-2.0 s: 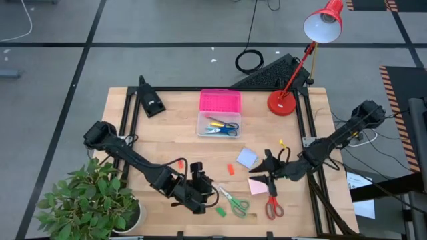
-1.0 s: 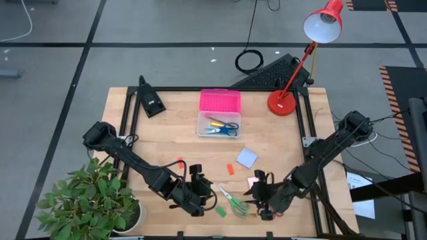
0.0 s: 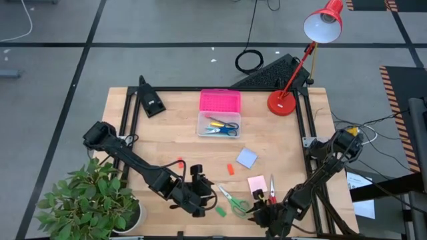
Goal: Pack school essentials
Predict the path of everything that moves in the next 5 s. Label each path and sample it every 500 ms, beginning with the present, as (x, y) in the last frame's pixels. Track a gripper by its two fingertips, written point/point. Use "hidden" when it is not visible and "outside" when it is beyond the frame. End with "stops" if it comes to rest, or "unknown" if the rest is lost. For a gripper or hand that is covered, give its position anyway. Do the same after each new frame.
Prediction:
green-handled scissors: (235, 202) (235, 202) (235, 202) (235, 202) (235, 202) (235, 203) (233, 203) (231, 195) (228, 174) (224, 153) (225, 132)
robot's left gripper: (215, 185)/(215, 196) (224, 205)/(222, 216) (226, 208)/(226, 212) (228, 200)/(228, 201) (227, 199)/(227, 200) (227, 200)/(227, 200) (223, 200)/(223, 201) (213, 193)/(213, 195) (207, 188)/(206, 189) (208, 174)/(208, 176) (209, 172)/(209, 174)
robot's right gripper: (248, 220)/(246, 214) (252, 221)/(249, 216) (253, 216)/(251, 211) (250, 213)/(248, 209) (248, 209)/(246, 205) (247, 208)/(246, 207) (248, 208)/(247, 207) (246, 207)/(245, 205) (244, 183)/(243, 182) (238, 155)/(237, 154) (239, 136)/(239, 135)

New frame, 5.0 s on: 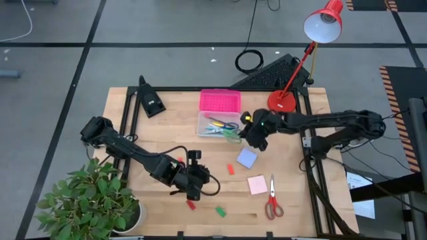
robot's left gripper: (209, 172)/(209, 174) (210, 171)/(210, 172) (210, 171)/(210, 173) (210, 171)/(210, 173) (210, 171)/(210, 172) (213, 162)/(213, 163) (218, 158)/(218, 159) (220, 160)/(220, 162) (220, 170)/(220, 175) (219, 181)/(219, 186) (214, 194)/(213, 199)
robot's right gripper: (239, 136)/(238, 135) (235, 131)/(235, 130) (234, 132)/(233, 130) (233, 129)/(232, 127) (234, 128)/(233, 125) (241, 129)/(240, 126) (251, 130)/(251, 127) (255, 133)/(255, 130) (257, 146)/(257, 143) (260, 178)/(260, 174) (267, 206)/(267, 203)

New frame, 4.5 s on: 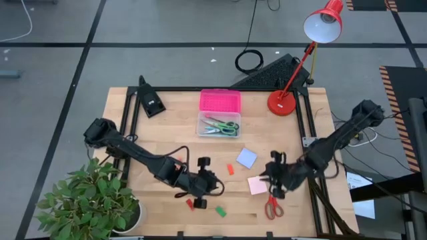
red-handled scissors: (274, 201) (274, 201) (274, 201) (274, 201) (274, 201) (274, 201) (274, 200) (274, 198) (274, 197) (274, 194) (273, 192)
robot's left gripper: (219, 182)/(218, 188) (214, 194)/(214, 200) (215, 195)/(215, 201) (216, 193)/(216, 199) (221, 187)/(220, 193) (222, 184)/(222, 189) (222, 185)/(221, 190) (222, 185)/(221, 190) (222, 184)/(221, 189) stops
robot's right gripper: (260, 180)/(260, 176) (268, 207)/(268, 203) (283, 215)/(284, 211) (280, 220)/(281, 216) (280, 219)/(280, 210) (279, 222)/(279, 214) (279, 219)/(280, 212) (281, 212)/(282, 206) (283, 206)/(283, 206) stops

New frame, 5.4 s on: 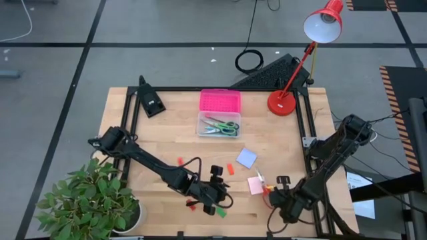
red-handled scissors: (266, 191) (254, 187) (247, 183) (243, 179) (240, 173) (236, 172) (236, 154) (234, 136) (235, 120) (235, 117) (229, 117)
robot's left gripper: (230, 186)/(229, 193) (240, 177)/(236, 188) (243, 168)/(239, 177) (240, 171)/(239, 174) (237, 167)/(236, 169) (232, 167)/(231, 168) (233, 153)/(232, 154) (232, 133)/(232, 135) (232, 118)/(232, 119) (233, 116)/(232, 117) (228, 116)/(227, 117)
robot's right gripper: (278, 202)/(277, 202) (265, 196)/(264, 195) (257, 189)/(256, 189) (254, 185)/(254, 184) (252, 179)/(250, 172) (259, 167)/(258, 158) (260, 160)/(260, 151) stops

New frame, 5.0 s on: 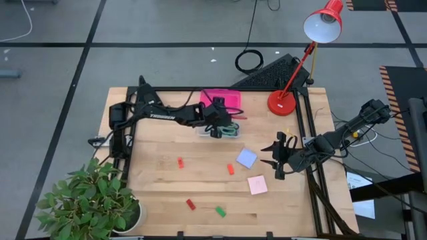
robot's left gripper: (228, 116)/(227, 117) (224, 117)/(224, 119) (223, 118)/(223, 120) (223, 118)/(223, 121) (232, 122)/(232, 124) (232, 124)/(232, 124) (234, 127)/(234, 128) (227, 162)/(227, 163) (227, 163)/(227, 165) (225, 172)/(225, 176) (224, 176)/(223, 183)
robot's right gripper: (261, 160)/(261, 151) (261, 160)/(261, 151) (260, 160)/(261, 151) (260, 160)/(261, 151) (260, 160)/(261, 151) (259, 160)/(260, 151) (259, 160)/(260, 151) (259, 160)/(259, 151) (257, 161)/(258, 153) (255, 164)/(256, 157) (253, 164)/(254, 156)

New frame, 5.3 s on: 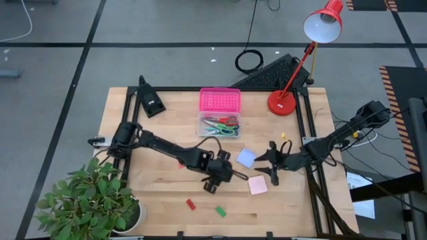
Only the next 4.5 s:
robot's left gripper: (228, 170)/(224, 179) (236, 164)/(230, 172) (236, 164)/(229, 169) (234, 168)/(226, 173) (232, 169)/(228, 173) (231, 169)/(228, 172) (232, 164)/(229, 167) (232, 156)/(230, 159) (231, 141)/(229, 145) (221, 127)/(220, 132)
robot's right gripper: (254, 169)/(254, 161) (257, 171)/(257, 163) (262, 166)/(261, 158) stops

